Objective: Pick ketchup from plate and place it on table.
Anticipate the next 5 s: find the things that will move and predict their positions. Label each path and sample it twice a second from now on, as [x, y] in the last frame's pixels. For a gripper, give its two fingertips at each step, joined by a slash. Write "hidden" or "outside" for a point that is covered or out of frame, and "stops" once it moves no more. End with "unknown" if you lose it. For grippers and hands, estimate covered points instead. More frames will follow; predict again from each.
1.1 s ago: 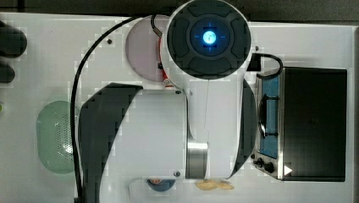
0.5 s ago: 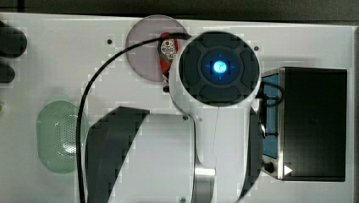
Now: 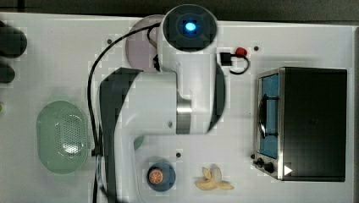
red ketchup bottle: hidden hidden hidden hidden hidden hidden [170, 61] hidden hidden hidden [189, 127]
gripper: [192, 92]/[167, 72] [184, 84]/[159, 74] [187, 74]/[162, 70] [184, 69]/[162, 66] [177, 61]/[157, 60] [174, 57]/[158, 57] [182, 66]/[165, 64] [196, 63]/[175, 55] [200, 95]/[181, 85] [199, 122]/[184, 112] [199, 130]/[180, 117]

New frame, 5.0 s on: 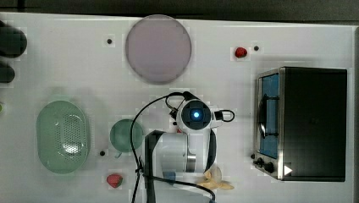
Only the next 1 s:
gripper: [199, 130]/[180, 117] [203, 116]/[181, 100] [214, 92]/[186, 67]

